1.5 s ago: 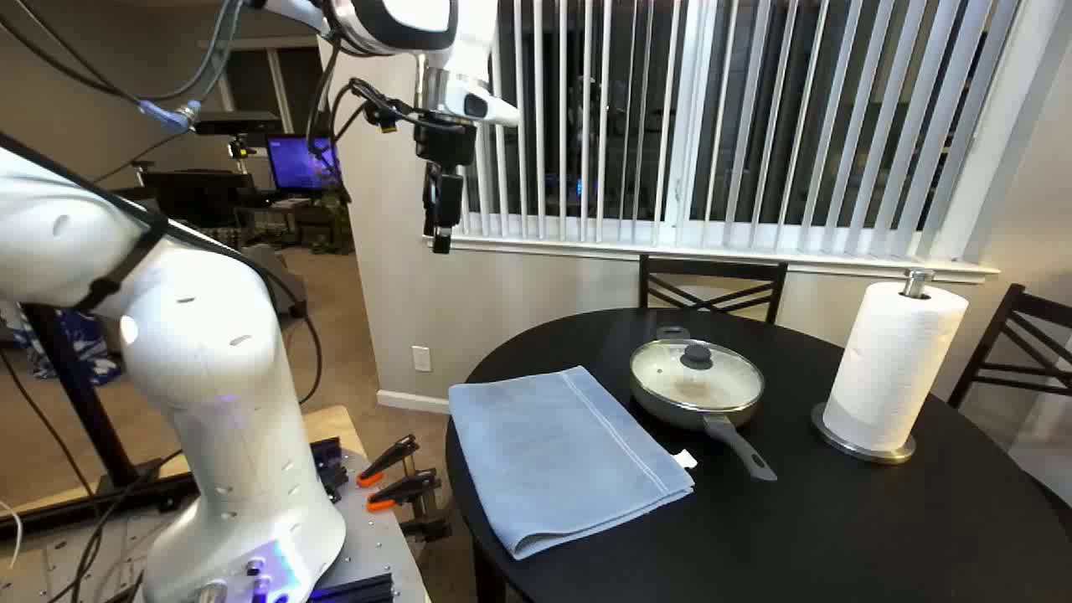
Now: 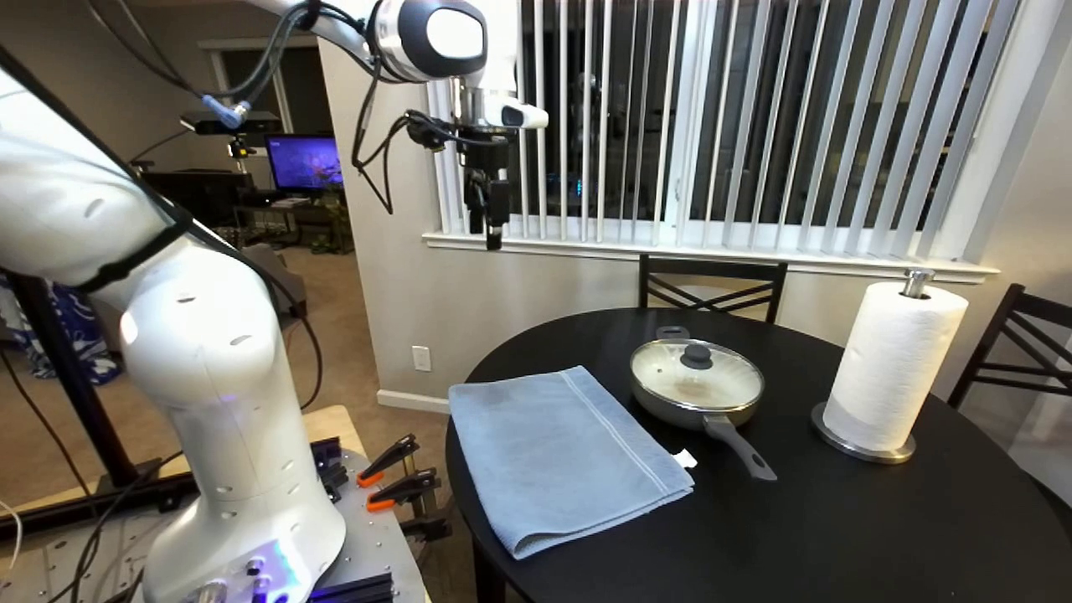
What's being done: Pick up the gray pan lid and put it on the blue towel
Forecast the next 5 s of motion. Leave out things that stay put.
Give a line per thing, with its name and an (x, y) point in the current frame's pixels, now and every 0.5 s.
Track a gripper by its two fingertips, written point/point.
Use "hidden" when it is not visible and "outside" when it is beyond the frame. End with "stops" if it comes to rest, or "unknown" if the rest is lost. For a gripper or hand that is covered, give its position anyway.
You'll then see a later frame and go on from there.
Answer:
gripper: (492, 249)/(477, 236) (575, 254)/(554, 242) (610, 255)/(589, 242) (622, 263)/(601, 249) (662, 336)/(642, 319) (685, 347)/(665, 329) (706, 359)/(688, 339) (713, 365)/(696, 344) (710, 365)/(693, 345) (705, 362)/(689, 342) (701, 369)/(684, 349)

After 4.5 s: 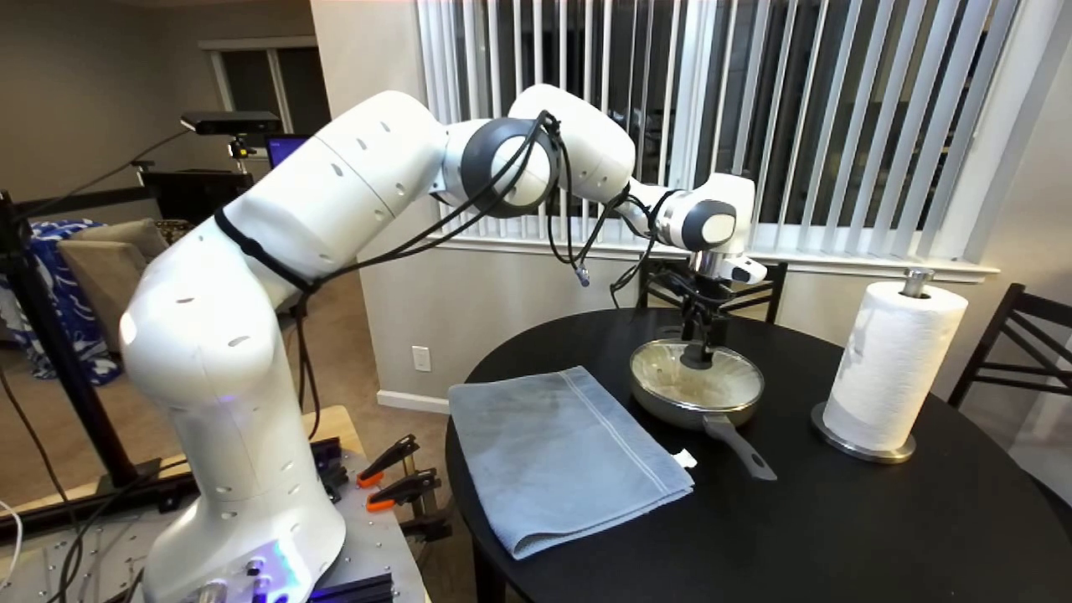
glass pan lid with gray knob: (697, 373) (697, 373) (697, 373) (697, 373) (702, 365) (708, 344) (694, 344) (666, 356) (646, 394) (605, 424) (534, 450)
blue towel: (563, 457) (563, 457) (563, 457) (563, 457) (563, 457) (563, 457) (563, 457) (563, 457) (563, 457) (561, 458) (536, 475)
gripper: (705, 362)/(688, 343) (701, 369)/(684, 349) (705, 364)/(688, 345) (702, 366)/(691, 352) (704, 363)/(694, 351) (717, 329)/(706, 318) (701, 330)/(689, 319) (670, 347)/(659, 334) (653, 384)/(639, 371) (609, 414)/(592, 400) (534, 444)/(517, 429)

